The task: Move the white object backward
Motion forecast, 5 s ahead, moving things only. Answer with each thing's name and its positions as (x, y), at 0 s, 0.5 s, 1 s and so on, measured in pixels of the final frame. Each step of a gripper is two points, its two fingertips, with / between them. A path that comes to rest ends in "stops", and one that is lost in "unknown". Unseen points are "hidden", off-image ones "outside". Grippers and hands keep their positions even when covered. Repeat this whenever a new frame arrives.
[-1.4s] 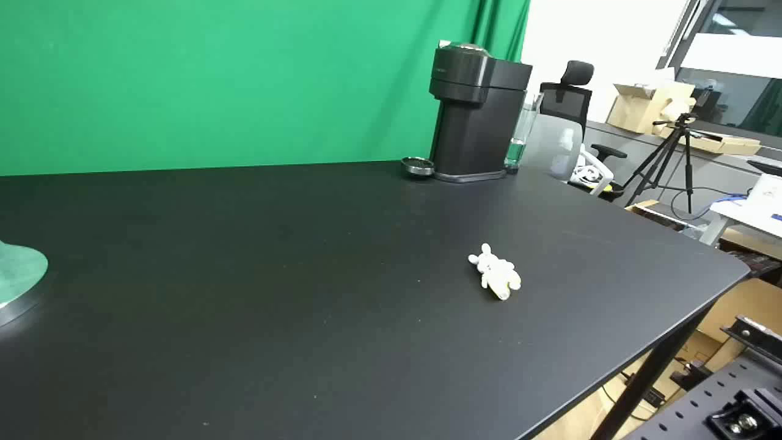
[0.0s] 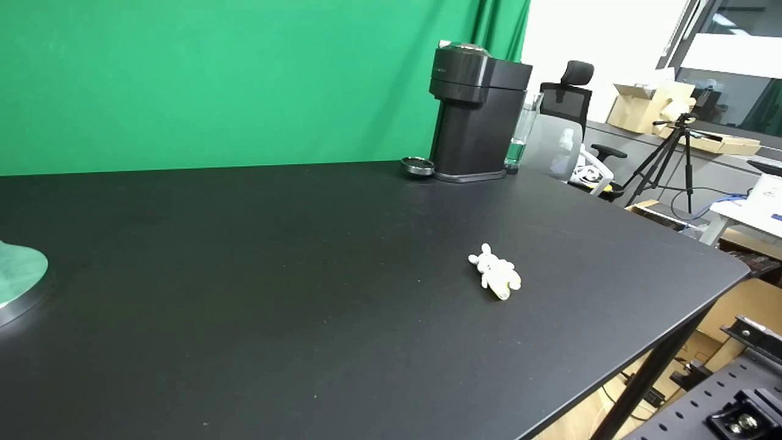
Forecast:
white plush bunny: (496, 273) (496, 273) (496, 273) (496, 273) (496, 273) (496, 273) (496, 273) (500, 273) (500, 264) (493, 217) (473, 186)
gripper: outside (463, 37)/(561, 56) (510, 82)/(594, 90) (504, 130)/(578, 139) (499, 178)/(562, 188) (490, 215)/(549, 221) (481, 252)/(536, 253) (488, 276)/(519, 271) (489, 272)/(509, 264) (482, 224)/(501, 217) (462, 191)/(481, 187)

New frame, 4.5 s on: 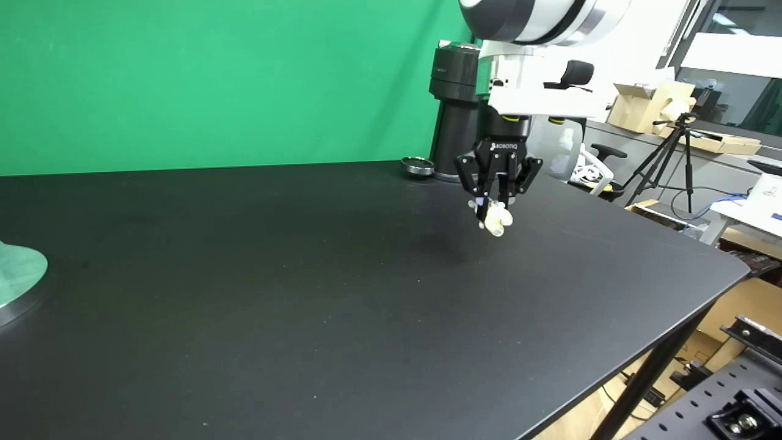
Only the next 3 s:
white plush bunny: (492, 214) (472, 184) (453, 196) (446, 216) stops
gripper: (481, 220)/(501, 214) (461, 189)/(479, 185) (444, 200)/(462, 197) (436, 208)/(460, 207) (423, 201)/(466, 201) (421, 187)/(471, 182) (425, 178)/(480, 172)

